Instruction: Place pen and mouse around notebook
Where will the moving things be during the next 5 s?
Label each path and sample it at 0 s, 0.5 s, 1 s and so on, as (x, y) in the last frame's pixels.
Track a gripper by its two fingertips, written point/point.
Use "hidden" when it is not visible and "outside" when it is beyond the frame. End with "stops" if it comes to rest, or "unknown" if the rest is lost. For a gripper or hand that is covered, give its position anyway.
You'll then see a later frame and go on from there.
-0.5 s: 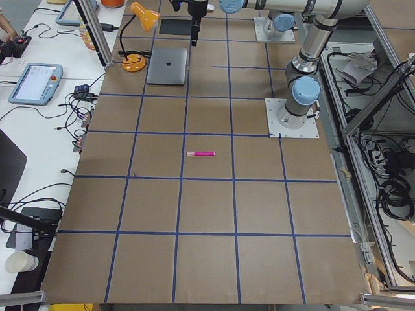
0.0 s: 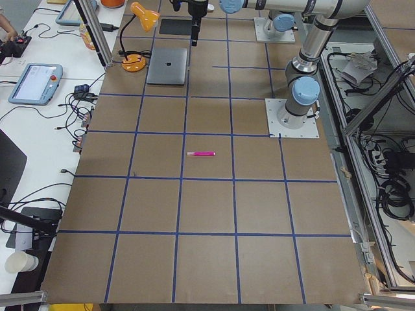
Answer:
pink pen: (201, 154) (201, 154) (201, 154) (201, 154) (201, 154) (201, 154) (201, 154) (202, 153) (201, 126) (200, 96) (199, 66)
right gripper: (194, 46)/(194, 41) (195, 78)/(195, 73) (196, 110)/(196, 104) (198, 142)/(198, 135) (198, 152)/(198, 144) (198, 160)/(198, 152) (198, 157)/(198, 152) (199, 156)/(199, 152) (200, 129)/(199, 125) (200, 98)/(198, 96) (201, 67)/(198, 66)

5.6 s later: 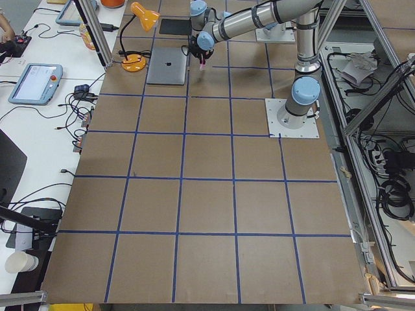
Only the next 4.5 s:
right gripper: (204, 64)/(201, 63) (207, 63)/(199, 62) (210, 63)/(197, 60) (209, 60)/(198, 56) (206, 54)/(202, 50) (204, 50)/(204, 45) (202, 49)/(202, 44) (200, 48)/(200, 42) stops

